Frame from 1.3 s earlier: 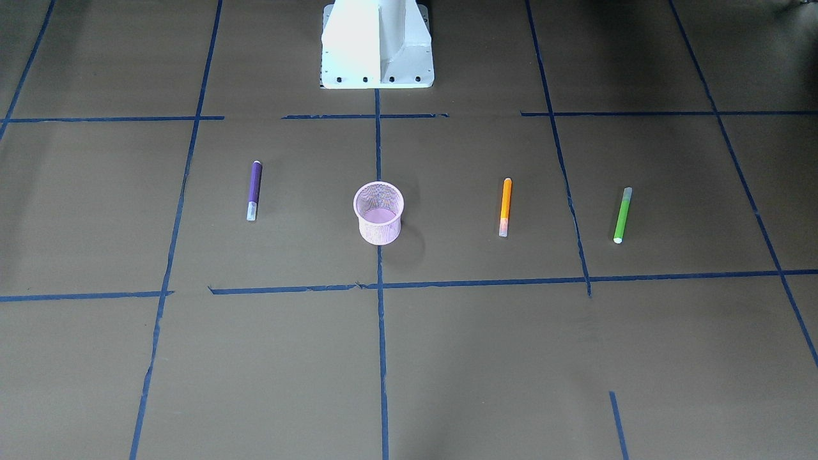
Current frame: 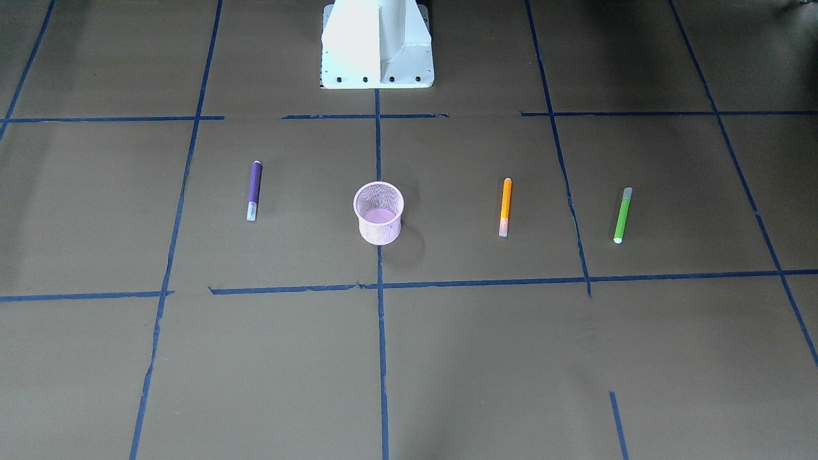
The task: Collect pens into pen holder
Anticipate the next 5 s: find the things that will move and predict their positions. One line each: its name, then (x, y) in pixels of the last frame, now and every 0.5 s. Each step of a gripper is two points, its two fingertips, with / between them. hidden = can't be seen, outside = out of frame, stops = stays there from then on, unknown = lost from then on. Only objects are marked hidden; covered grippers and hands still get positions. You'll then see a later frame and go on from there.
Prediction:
robot's left gripper: outside outside outside (775, 218)/(726, 198) (696, 221)/(651, 206) (658, 221)/(615, 211) (653, 226)/(610, 217) (645, 225)/(603, 218) (638, 229)/(598, 222) (632, 232)/(599, 226) (629, 232)/(603, 227)

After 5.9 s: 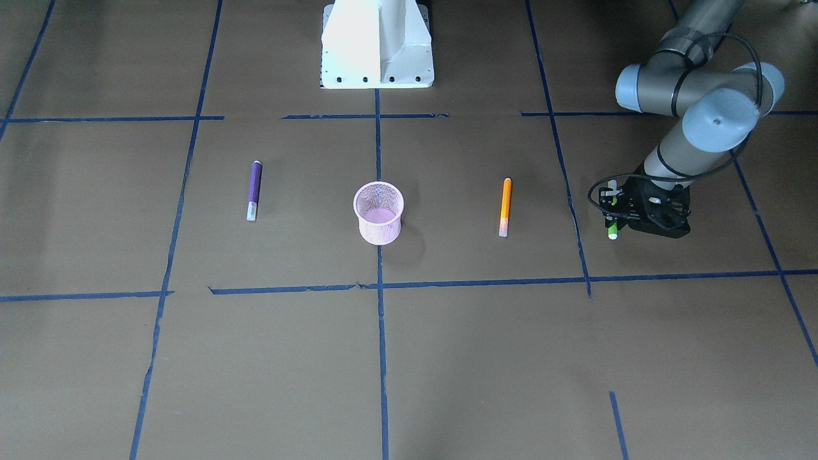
green pen: (613, 210) (561, 205) (509, 200) (457, 196) (433, 196) (409, 196) (386, 197) (380, 202) (375, 208) stops
robot's left gripper: (615, 226)/(607, 224) (573, 222)/(565, 219) (503, 207)/(494, 202) (438, 206)/(430, 200) (388, 180)/(381, 172) (383, 200)/(376, 192) (384, 211)/(377, 204) (379, 207)/(372, 201) (385, 213)/(369, 197) (398, 214)/(360, 175) (416, 218)/(372, 177)

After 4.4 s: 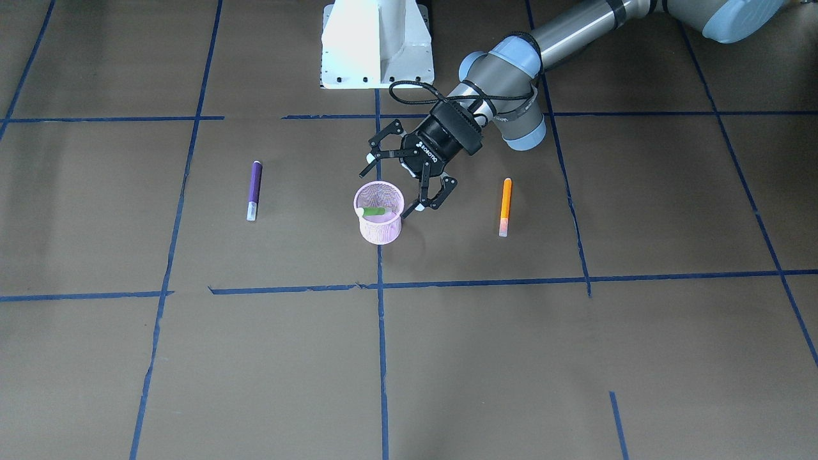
robot's left gripper: (397, 215)/(361, 180) (409, 218)/(367, 177) (447, 223)/(398, 187) (485, 225)/(437, 201) (516, 221)/(469, 202) (523, 222)/(476, 205) stops

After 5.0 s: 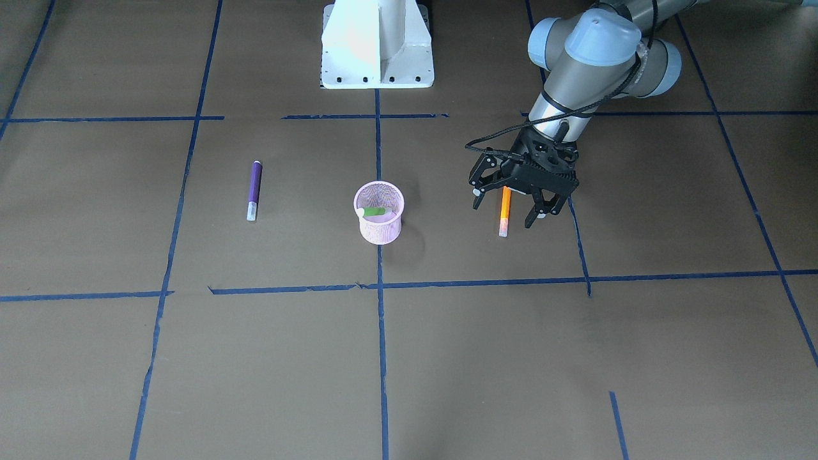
yellow pen: hidden hidden hidden hidden hidden (43, 217) (183, 210) (282, 190) (340, 186) (375, 192) (379, 200)
robot's left gripper: (524, 225)/(477, 207) (524, 224)/(478, 207) (524, 224)/(478, 208) (532, 226)/(487, 211) (541, 229)/(496, 218) (540, 230)/(497, 218) (539, 224)/(497, 212) (536, 220)/(494, 209) stops
robot's right gripper: outside outside outside outside outside (20, 246)/(7, 253) (178, 221)/(167, 228) (294, 193)/(284, 200) (352, 181)/(342, 188) (385, 190)/(376, 195) (393, 195)/(384, 200)

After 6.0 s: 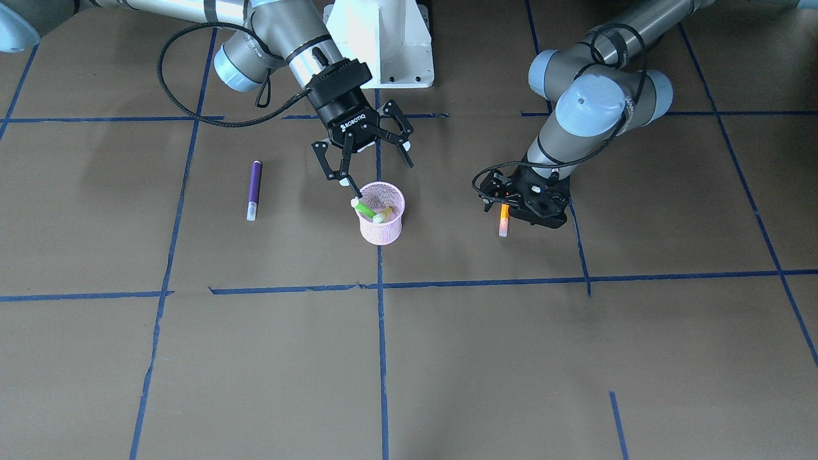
orange pen: (505, 207) (505, 207) (505, 207) (505, 207) (505, 207) (502, 205) (499, 193) (489, 179) (463, 176) (438, 173) (416, 183)
robot's left gripper: (530, 221)/(489, 209) (523, 226)/(482, 214) (524, 227)/(484, 217) (516, 227)/(490, 221) (513, 226)/(491, 221) (504, 223)/(497, 221) (503, 212)/(495, 210) (491, 193)/(482, 188) (473, 190)/(465, 184) (419, 180)/(412, 173) (382, 176)/(376, 168)
robot's right gripper: (410, 171)/(364, 199) (386, 181)/(338, 210) (319, 185)/(262, 206) (290, 186)/(231, 206) (286, 188)/(226, 207) (285, 188)/(226, 207) (272, 194)/(212, 210) (245, 209)/(188, 215) (221, 214)/(168, 215) (207, 207)/(156, 210) (216, 205)/(165, 210)

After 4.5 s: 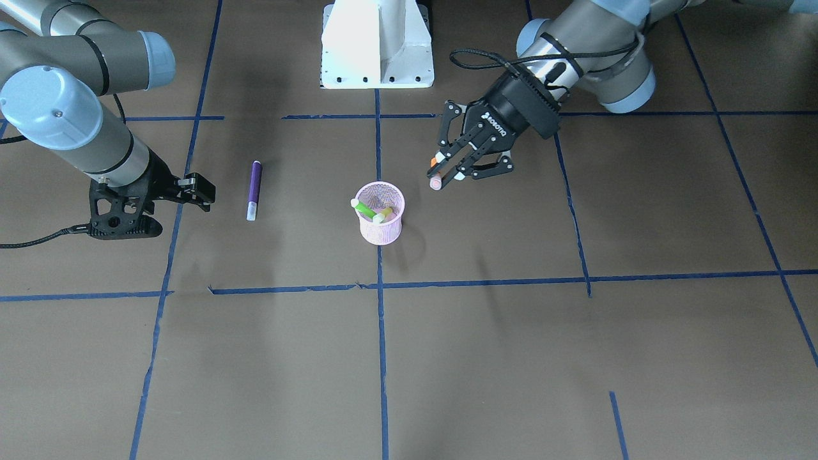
orange pen: (436, 172) (415, 184) (393, 195) (384, 200) (382, 200) (381, 203) (385, 212) stops
robot's left gripper: (415, 179)/(408, 171) (381, 177)/(375, 168) (385, 195)/(379, 187) (391, 219)/(384, 211) (385, 213)/(379, 206) (385, 212)/(369, 195) (397, 212)/(362, 172) (403, 202)/(360, 162) (446, 182)/(399, 148) (493, 194)/(447, 164) (504, 197)/(457, 168)
robot's right gripper: (207, 207)/(156, 210) (217, 205)/(165, 210) (218, 208)/(166, 213) (219, 210)/(166, 214) (218, 209)/(166, 214) (219, 209)/(167, 214) (222, 208)/(169, 213) (244, 203)/(193, 207) (270, 212)/(224, 211) (274, 210)/(230, 207) (269, 208)/(226, 205)

